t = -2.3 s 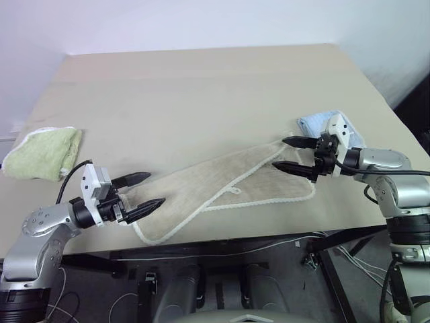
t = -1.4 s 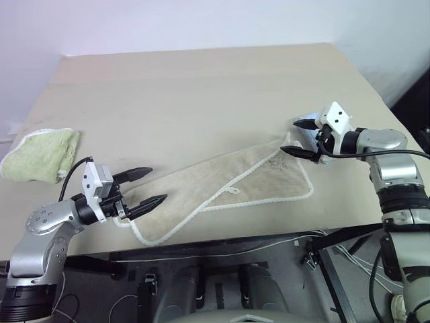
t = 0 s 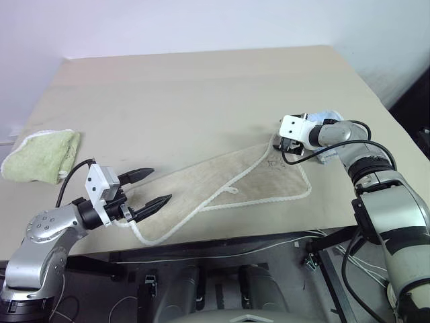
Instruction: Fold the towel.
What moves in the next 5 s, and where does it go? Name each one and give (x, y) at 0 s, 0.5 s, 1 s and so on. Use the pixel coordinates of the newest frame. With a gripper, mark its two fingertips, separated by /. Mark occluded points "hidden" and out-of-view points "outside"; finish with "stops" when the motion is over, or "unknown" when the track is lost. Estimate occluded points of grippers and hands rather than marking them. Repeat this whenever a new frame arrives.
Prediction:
beige towel with white trim: (216, 184) (216, 184) (216, 184) (216, 184) (213, 185) (212, 185) (212, 185) (210, 179) (206, 174) stops
left gripper: (155, 170)/(172, 195) (152, 171)/(170, 196) (149, 173)/(168, 198) (148, 177)/(167, 202) (146, 180)/(166, 205) (148, 182)/(169, 208) (145, 186)/(165, 211) (141, 191)/(159, 217) (146, 196)/(161, 227) (155, 209)/(165, 243) (156, 214)/(165, 244)
right gripper: (280, 121)/(273, 146) (281, 124)/(274, 145) (281, 125)/(275, 146) (280, 128)/(274, 149) (268, 124)/(272, 146) (255, 126)/(267, 147) (266, 132)/(270, 140) (264, 116)/(265, 119) (264, 101)/(264, 105) (266, 107)/(267, 110) (266, 103)/(267, 107)

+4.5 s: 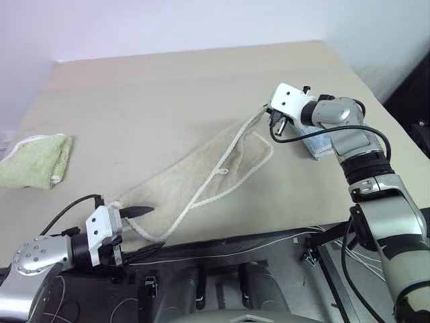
beige towel with white trim: (203, 175) (203, 174) (204, 173) (199, 168) (178, 140) (184, 120) (183, 160) (187, 188) (186, 187) (186, 180) (188, 178)
left gripper: (155, 209)/(165, 243) (156, 214)/(165, 244) (158, 221)/(164, 239) (138, 194)/(138, 196) (78, 115)/(79, 118) (70, 107)/(71, 110) (66, 184)/(67, 186) (69, 225)/(69, 227) (71, 205)/(71, 208) (85, 178)/(85, 180) (95, 168)/(95, 170)
right gripper: (266, 107)/(267, 110) (266, 103)/(267, 107) (268, 100)/(268, 104) (274, 97)/(274, 100) (284, 92)/(284, 95) (281, 127)/(280, 130) (286, 170)/(285, 174) (301, 205)/(300, 211) (294, 185)/(292, 192) (282, 166)/(279, 173) (286, 159)/(283, 166)

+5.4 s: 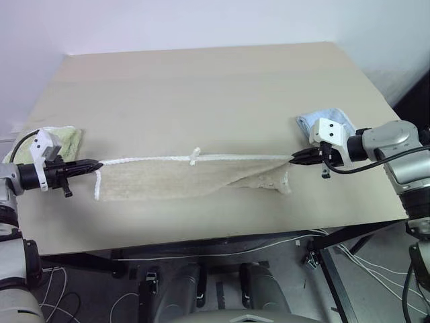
beige towel with white trim: (191, 177) (190, 174) (190, 149) (182, 99) (180, 123) (176, 172) (167, 205) (168, 212) (171, 212) (173, 212) (179, 197)
left gripper: (103, 164)/(103, 166) (102, 157)/(102, 159) (93, 119)/(93, 122) (76, 69)/(76, 72) (69, 118)/(69, 120) (61, 180)/(61, 182) (48, 210)/(48, 213) (61, 212)/(61, 214) (73, 209)/(73, 211) (85, 205)/(85, 207) (84, 206)/(84, 208)
right gripper: (292, 155)/(288, 161) (287, 152)/(284, 158) (289, 125)/(286, 130) (291, 85)/(288, 91) (288, 128)/(285, 134) (293, 174)/(292, 179) (305, 188)/(306, 191) (284, 180)/(285, 186) (267, 176)/(267, 181) (250, 172)/(249, 175) (248, 146)/(247, 148)

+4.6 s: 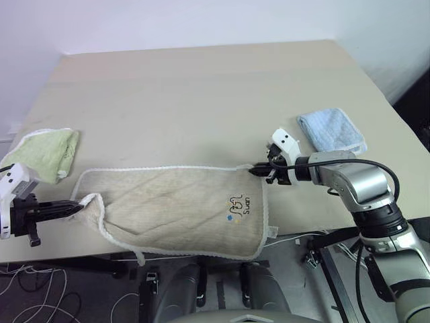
beige towel with white trim: (173, 211) (180, 194) (184, 182) (182, 184) (181, 184) (181, 184) (179, 184) (182, 186) stops
left gripper: (84, 205)/(84, 207) (84, 206)/(84, 208) (82, 208)/(82, 210) (78, 209)/(78, 211) (81, 208)/(81, 210) (85, 207)/(85, 209) (85, 208)/(85, 210) (83, 209)/(83, 211) (79, 202)/(79, 204) (75, 190)/(75, 192) (71, 179)/(71, 181)
right gripper: (249, 169)/(249, 171) (247, 140)/(247, 142) (256, 118)/(250, 125) (279, 126)/(271, 144) (272, 159)/(271, 183) (258, 178)/(261, 201) (255, 182)/(256, 193) (276, 190)/(276, 195) (289, 190)/(289, 195) (288, 182)/(287, 187) (286, 174)/(286, 179)

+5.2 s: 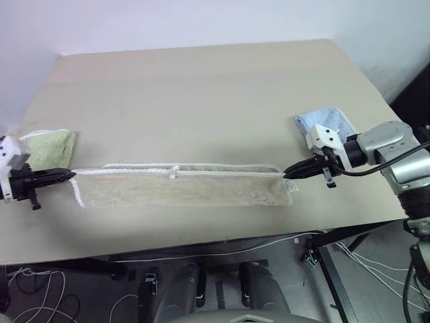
beige towel with white trim: (183, 186) (186, 184) (188, 182) (188, 182) (188, 182) (188, 182) (189, 182) (190, 183) stops
left gripper: (76, 173)/(76, 175) (89, 165)/(89, 167) (89, 159)/(95, 164) (75, 132)/(93, 145) (136, 162)/(150, 176) (161, 169)/(175, 182) (163, 172)/(177, 184) (164, 174)/(177, 188) (165, 175)/(178, 189) stops
right gripper: (284, 172)/(283, 177) (277, 167)/(277, 172) (272, 156)/(271, 172) (294, 145)/(286, 160) (300, 182)/(296, 178) (280, 201)/(276, 192) (282, 202)/(278, 190) (290, 203)/(284, 185) (288, 201)/(283, 181) (282, 199)/(277, 176) (288, 199)/(281, 171)

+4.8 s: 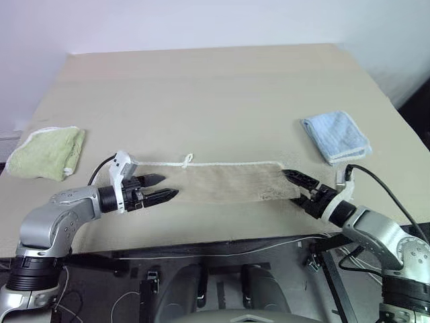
beige towel with white trim: (193, 184) (193, 184) (193, 184) (210, 185) (222, 187) (208, 186) (199, 186) stops
left gripper: (166, 178)/(179, 191) (166, 176)/(179, 190) (167, 174)/(180, 188) (168, 171)/(181, 186) (169, 170)/(182, 185) (170, 171)/(182, 185) (169, 170)/(181, 185) (176, 153)/(189, 169) (220, 153)/(224, 158) (247, 180)/(248, 182) (252, 194)/(252, 195)
right gripper: (289, 199)/(282, 170) (287, 199)/(281, 173) (286, 197)/(282, 182) (308, 195)/(305, 189) (320, 188)/(316, 183) (279, 183)/(276, 179) (240, 194)/(239, 192) (244, 176)/(237, 182) (248, 156)/(245, 160) (245, 159)/(244, 161) (244, 161)/(243, 163)

